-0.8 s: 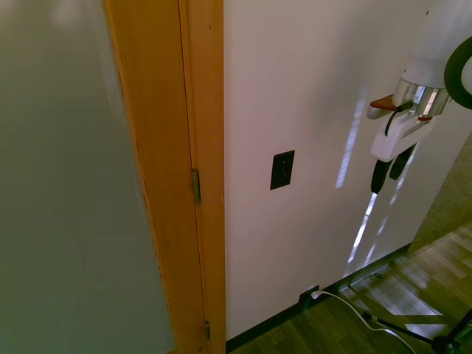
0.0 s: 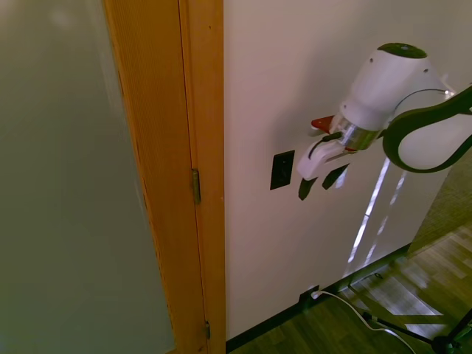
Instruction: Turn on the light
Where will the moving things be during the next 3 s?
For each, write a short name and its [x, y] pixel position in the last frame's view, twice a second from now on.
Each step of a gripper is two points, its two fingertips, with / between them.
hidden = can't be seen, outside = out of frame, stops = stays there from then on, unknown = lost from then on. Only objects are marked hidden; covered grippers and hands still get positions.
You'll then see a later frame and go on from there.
robot gripper: [302, 200]/[325, 189] [273, 194]/[299, 186] [277, 179]/[299, 174] [277, 183]/[288, 180] [279, 179]/[287, 176] [281, 174]/[286, 173] [282, 172]/[286, 170]

